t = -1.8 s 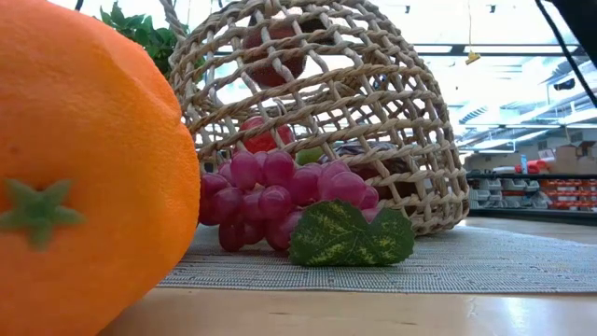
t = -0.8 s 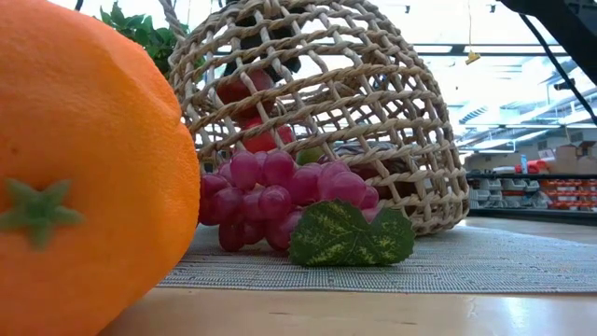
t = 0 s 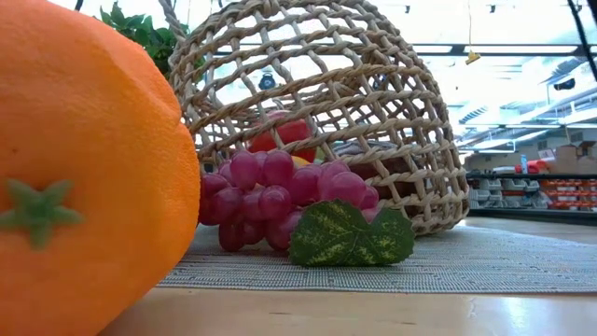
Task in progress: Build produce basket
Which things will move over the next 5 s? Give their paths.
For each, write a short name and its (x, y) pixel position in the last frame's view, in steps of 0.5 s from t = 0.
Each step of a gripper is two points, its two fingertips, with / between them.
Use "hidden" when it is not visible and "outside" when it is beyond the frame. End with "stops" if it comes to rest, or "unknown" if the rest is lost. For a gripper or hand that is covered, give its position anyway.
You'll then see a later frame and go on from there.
orange: (42, 175) (42, 175) (42, 175) (42, 175) (42, 175) (44, 175) (115, 71) hidden hidden hidden hidden
right gripper: outside outside outside outside (0, 70)/(96, 85) (0, 140)/(98, 152) (56, 62)/(147, 70) outside outside outside outside

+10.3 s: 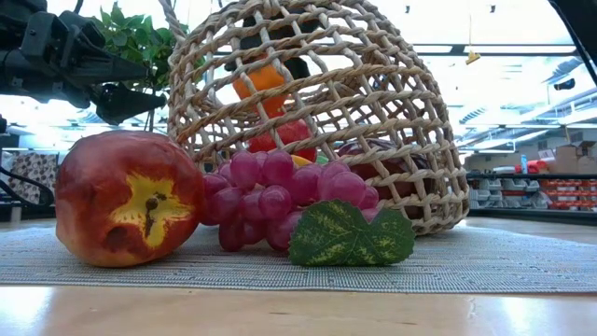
red and yellow apple: (130, 199) (130, 199) (130, 199) (130, 199) (130, 199) (130, 199) (130, 199) (142, 198) stops
right gripper: (226, 67)/(280, 91) (241, 62)/(258, 90) outside outside outside outside (0, 42)/(23, 70) (0, 182)/(0, 177) (0, 187)/(0, 177) outside outside

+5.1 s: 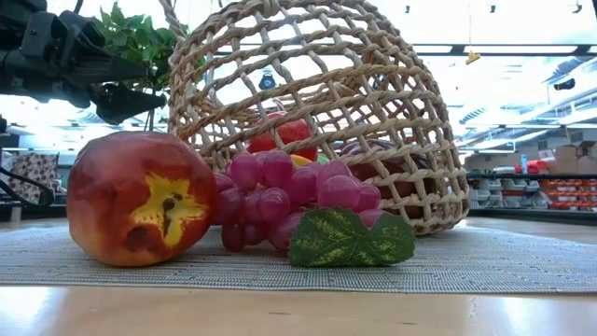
green cucumber: hidden hidden hidden hidden hidden hidden hidden (301, 7) (287, 43) (264, 107) (246, 161)
right gripper: outside outside outside outside outside outside outside (297, 4)/(315, 8) (281, 33)/(300, 46) (267, 80)/(286, 92) (278, 58)/(292, 78)

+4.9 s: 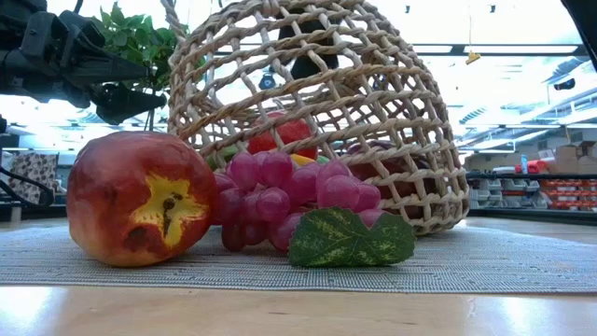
right gripper: (278, 58)/(292, 78) outside outside outside (499, 0)/(469, 25) (517, 16)/(487, 45) (523, 25)/(489, 53) (494, 44)/(478, 58) (471, 75)/(471, 79) (459, 87)/(461, 90) (457, 89)/(459, 91)

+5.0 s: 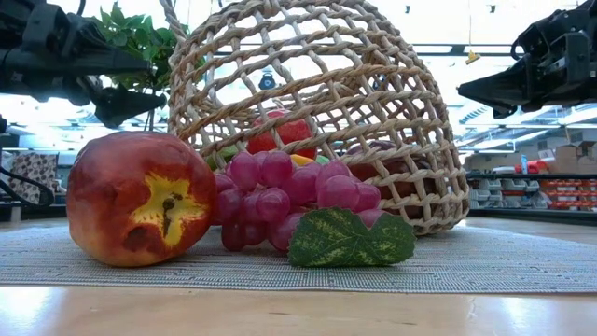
red and yellow apple: (141, 199) (141, 199) (141, 199) (141, 199) (141, 199) (141, 199) (138, 197) (142, 140) (146, 83) (170, 0) hidden
left gripper: (149, 65)/(167, 101) (129, 36)/(156, 81) (65, 0)/(122, 30) (70, 0)/(127, 60) (5, 0)/(132, 59) (73, 101)/(205, 101) (58, 191)/(191, 173) (63, 130)/(203, 123) (69, 69)/(215, 73) outside outside

